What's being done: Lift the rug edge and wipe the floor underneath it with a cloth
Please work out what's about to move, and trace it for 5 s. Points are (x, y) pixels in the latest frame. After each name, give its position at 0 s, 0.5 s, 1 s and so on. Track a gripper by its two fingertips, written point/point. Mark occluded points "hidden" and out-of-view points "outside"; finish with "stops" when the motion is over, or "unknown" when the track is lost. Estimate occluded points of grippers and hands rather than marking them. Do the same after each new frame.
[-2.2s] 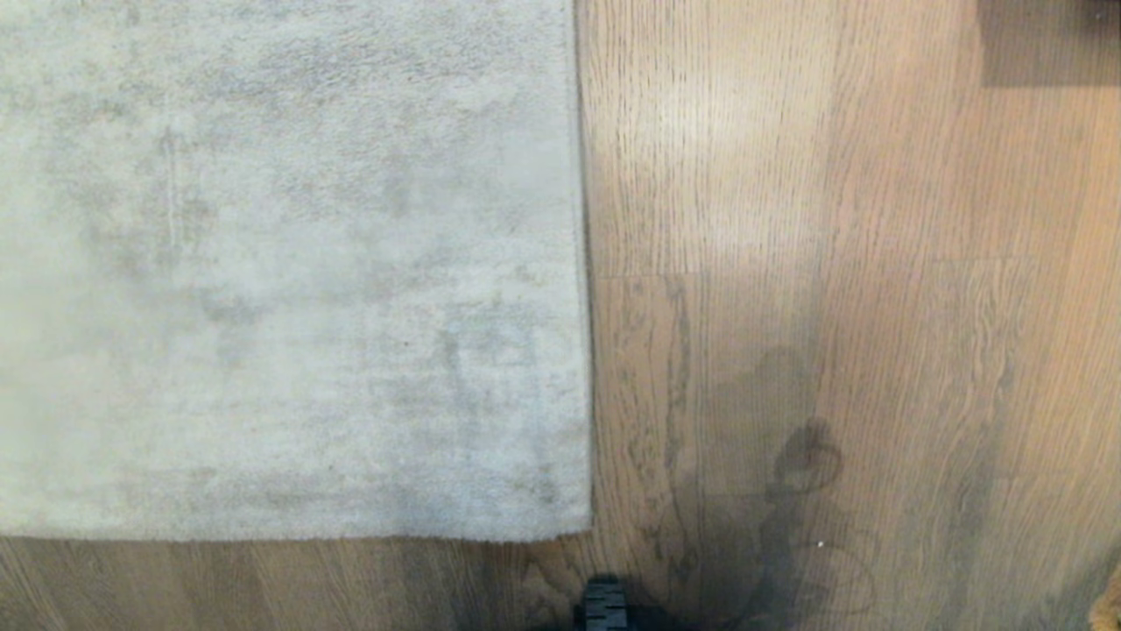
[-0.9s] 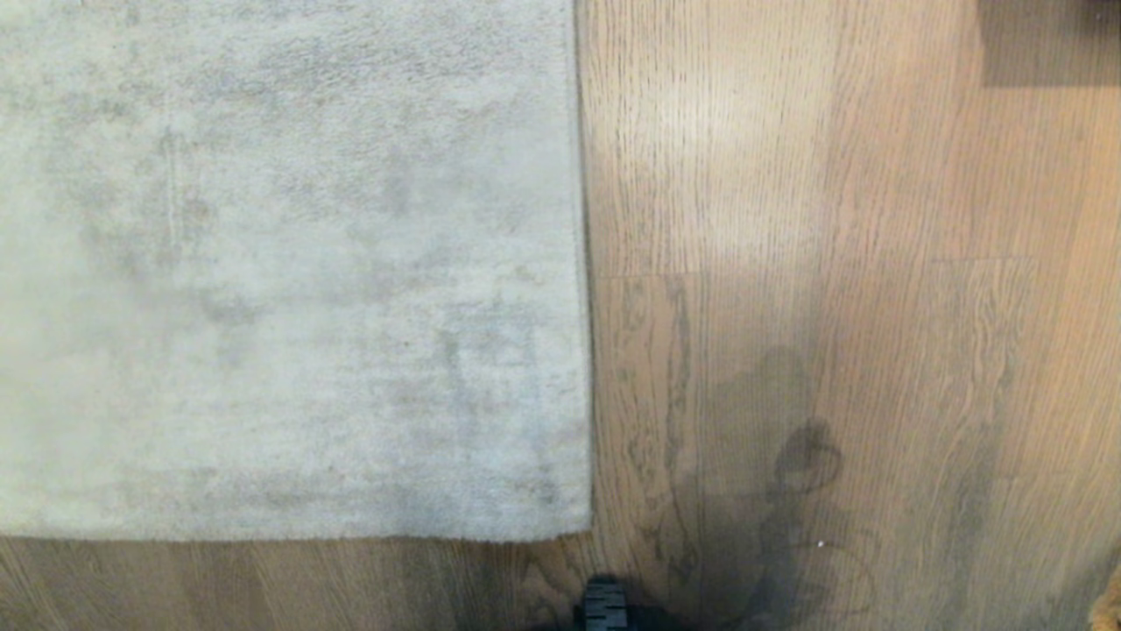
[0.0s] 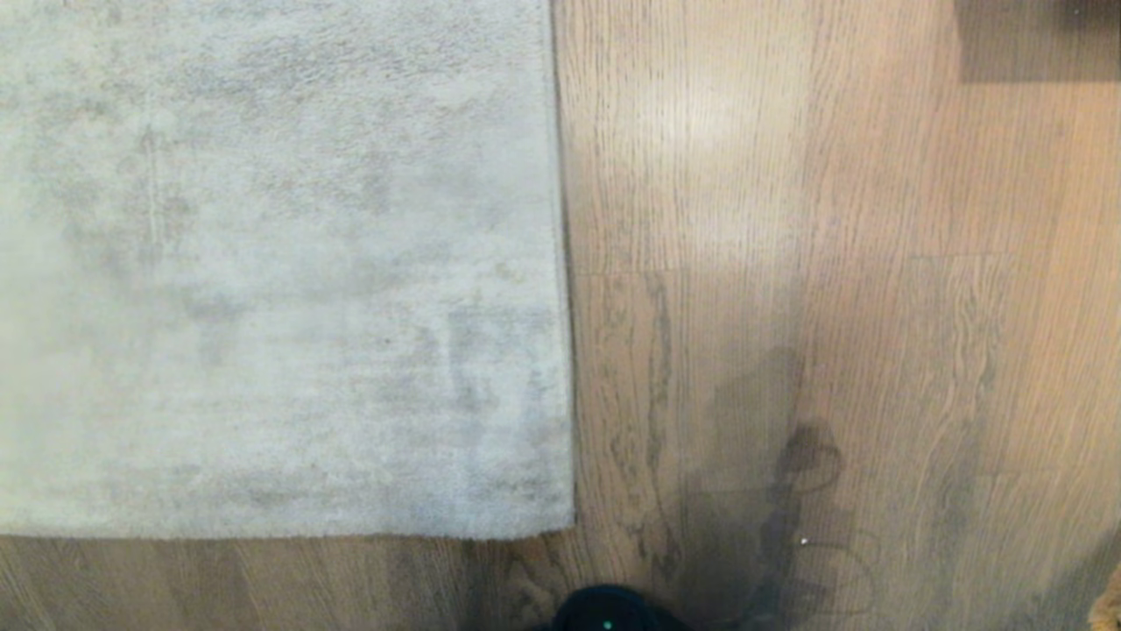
orange and gray cloth: (1110, 606) (1110, 606) (1110, 606) (1110, 606) (1110, 606) (1111, 609) (1113, 616) (1118, 626) hidden hidden (1101, 555)

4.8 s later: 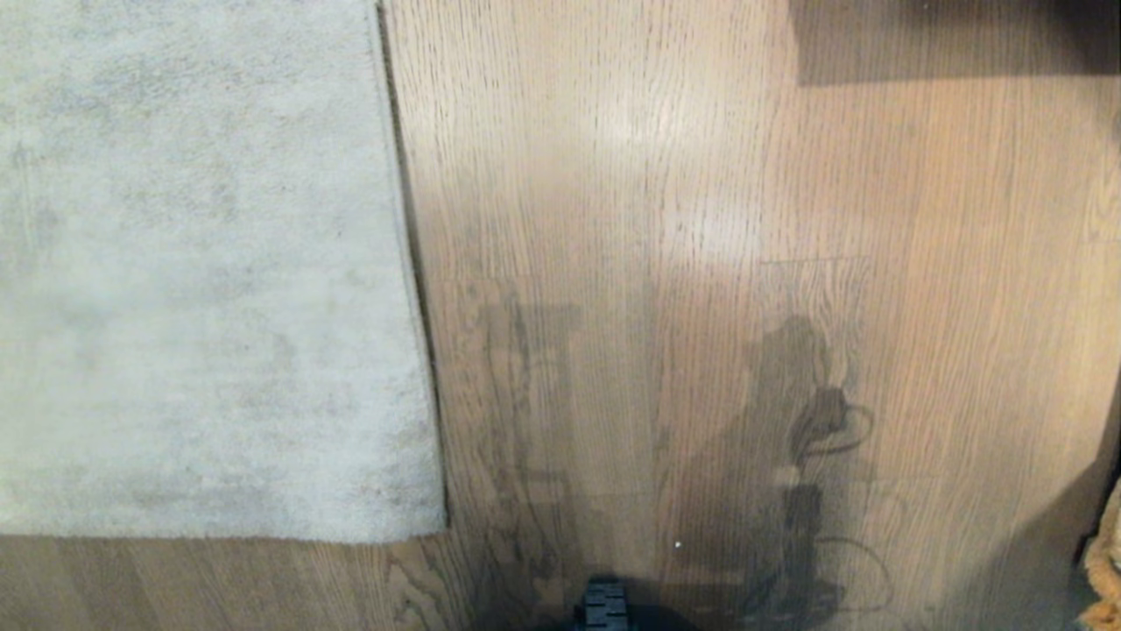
orange and gray cloth: (1107, 564) (1091, 540) (1068, 494) (1033, 365) (987, 310) (960, 294) (959, 276) (961, 268) stops
robot's right gripper: outside outside (1076, 515)/(1095, 510) (1024, 363)/(1043, 361) (983, 324)/(999, 323) (951, 313)/(966, 313) (967, 286)/(982, 286) (952, 286)/(999, 286) (953, 284)/(1033, 282) (975, 301)/(1076, 299) (999, 338)/(1115, 335)

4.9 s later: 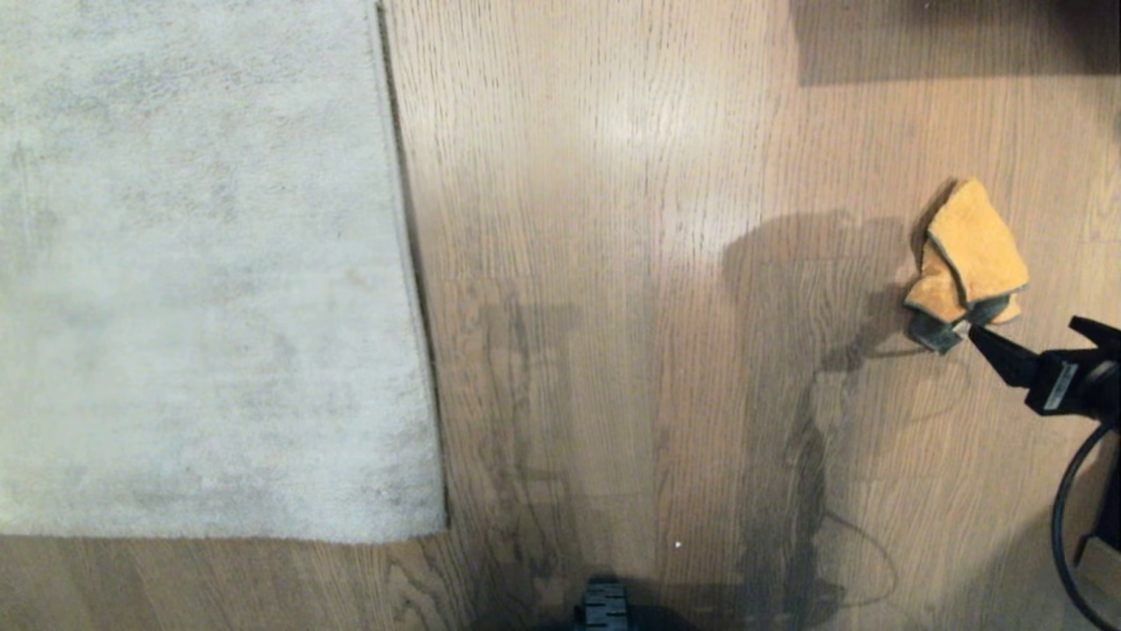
robot's right gripper: (994, 328)/(1106, 326) (1009, 360)/outside (1020, 379)/outside (1058, 413)/(1115, 410) (1110, 495)/(1113, 494) outside outside outside outside stops

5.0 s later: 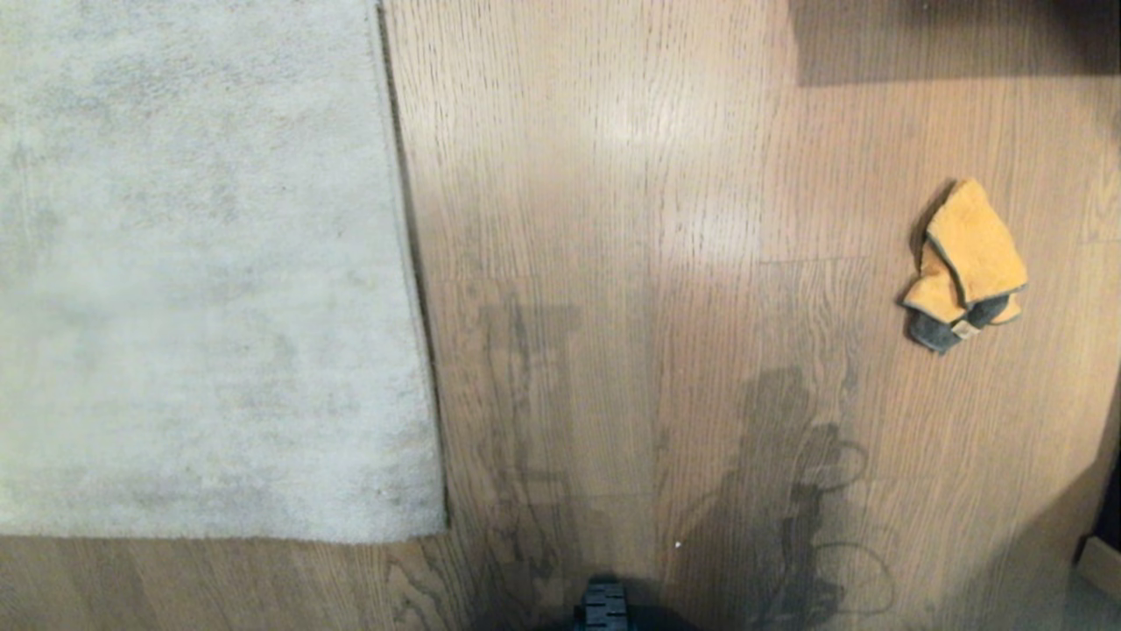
orange and gray cloth: (965, 266) (965, 266) (965, 266) (965, 266) (965, 266) (964, 267) (948, 276) (912, 299) (881, 323) (856, 344) (838, 366)

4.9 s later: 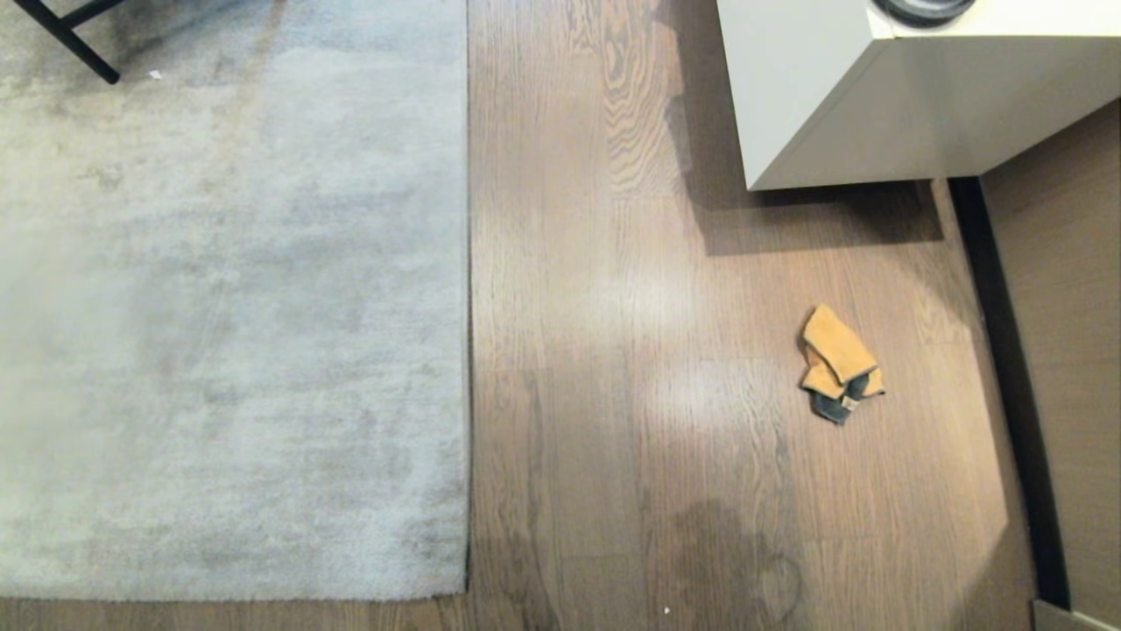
orange and gray cloth: (841, 363) (823, 387) (811, 411) (802, 434) (794, 457) (789, 482) (785, 505) (784, 510) stops

